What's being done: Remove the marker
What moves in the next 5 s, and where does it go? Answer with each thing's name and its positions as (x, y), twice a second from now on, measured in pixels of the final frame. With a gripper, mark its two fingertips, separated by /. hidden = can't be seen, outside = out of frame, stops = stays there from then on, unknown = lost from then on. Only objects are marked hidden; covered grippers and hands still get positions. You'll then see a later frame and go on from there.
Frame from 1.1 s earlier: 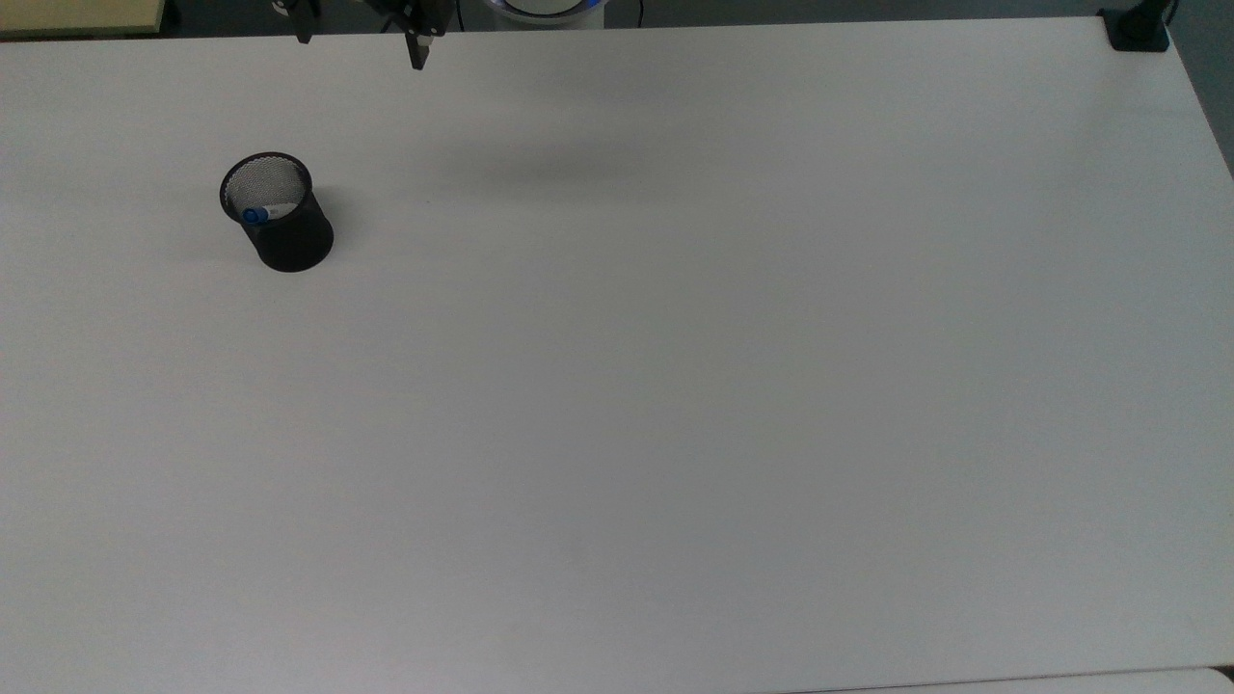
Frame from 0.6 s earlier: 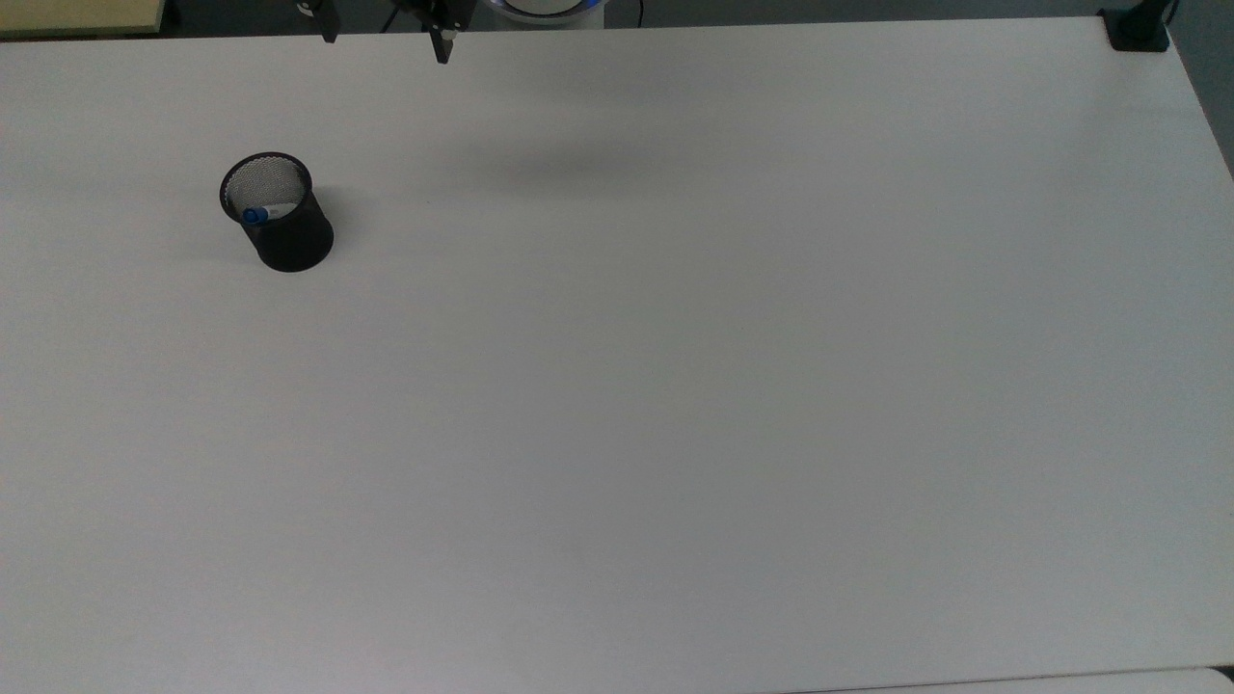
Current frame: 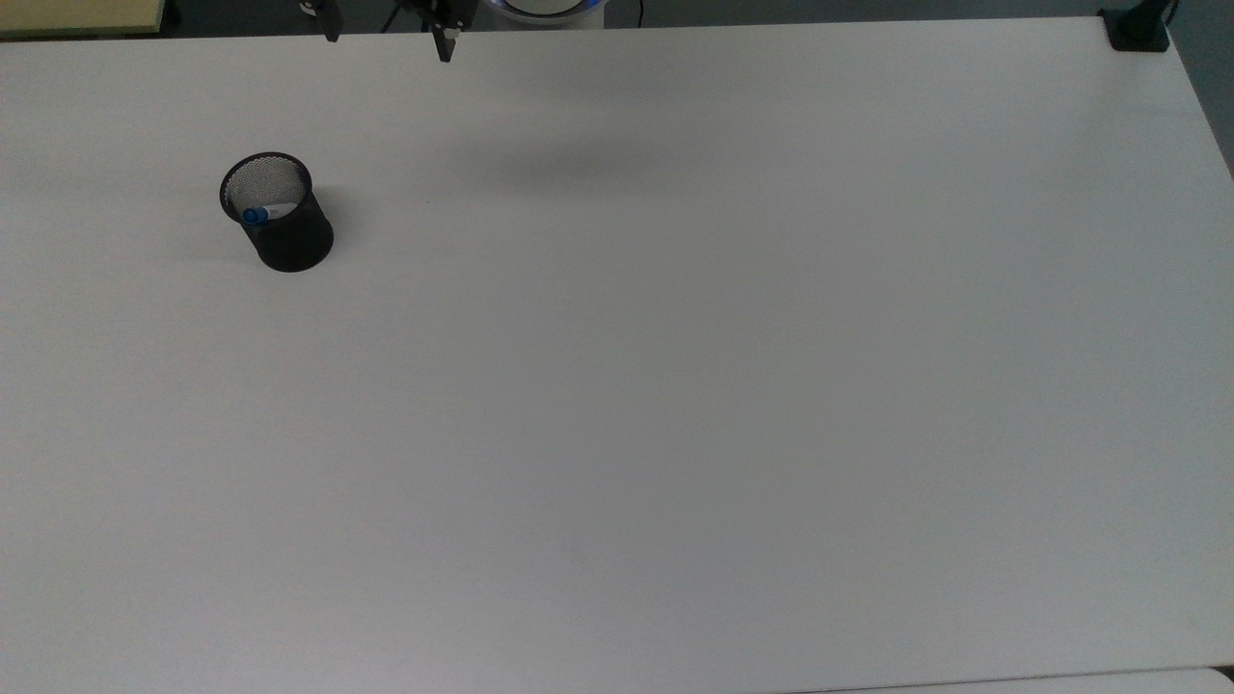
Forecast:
gripper: (342, 39)/(444, 57) (342, 39)/(444, 57) (336, 40)/(439, 55) (325, 44)/(428, 61) (240, 95)/(333, 114) (190, 141)/(269, 158) (216, 193)/(276, 205) (237, 217)/(278, 225) (251, 224)/(277, 229) (255, 225)/(272, 228) (236, 216)/(254, 219)

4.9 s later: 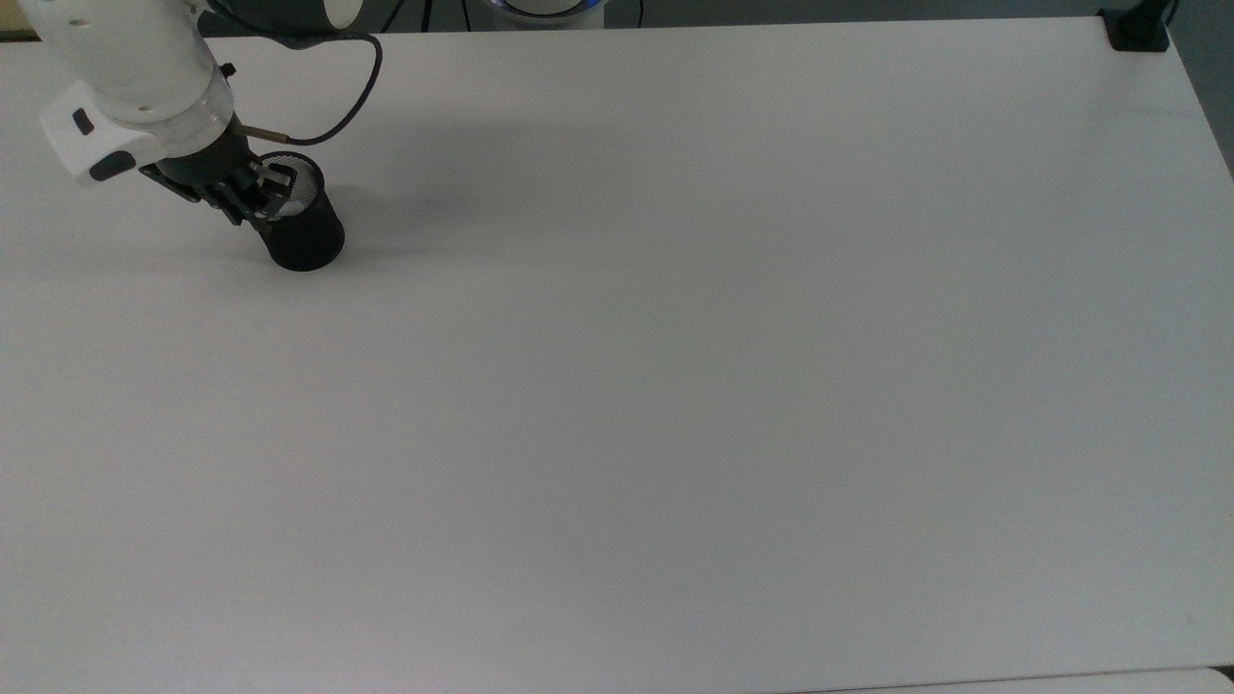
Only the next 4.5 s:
blue and white marker: (276, 204) (237, 174) (249, 130) (413, 123) hidden hidden (567, 231) (557, 227) (547, 227) (542, 227)
gripper: (245, 222)/(262, 225) (201, 177)/(220, 181) (205, 117)/(226, 121) (398, 134)/(418, 134) (533, 188)/(550, 187) (565, 241)/(584, 240) (548, 278)/(595, 281) (510, 256)/(599, 268) (446, 102)/(549, 119) (416, 80)/(518, 100)

